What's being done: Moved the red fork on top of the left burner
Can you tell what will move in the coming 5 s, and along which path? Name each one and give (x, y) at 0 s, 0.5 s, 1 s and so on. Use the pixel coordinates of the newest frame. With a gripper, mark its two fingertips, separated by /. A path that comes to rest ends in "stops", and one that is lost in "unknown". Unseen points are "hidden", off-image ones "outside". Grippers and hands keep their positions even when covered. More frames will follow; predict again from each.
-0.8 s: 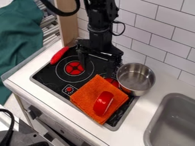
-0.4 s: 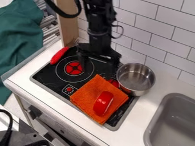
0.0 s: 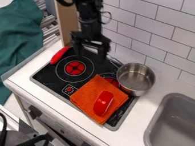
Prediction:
red-handled fork: (64, 52) (64, 52) (64, 52) (64, 52) (64, 52) (68, 55) (73, 48) (69, 52) (62, 65) (65, 75) (66, 79)
black robot gripper: (78, 56)/(101, 62) (57, 51)/(76, 52) (52, 52)/(69, 52) (50, 58)/(67, 59) (51, 59)/(64, 60) (56, 61)/(65, 63) (60, 54)/(68, 57) (55, 59)/(65, 62) (48, 71)/(59, 75) (49, 83)/(61, 86) (52, 87)/(66, 91)

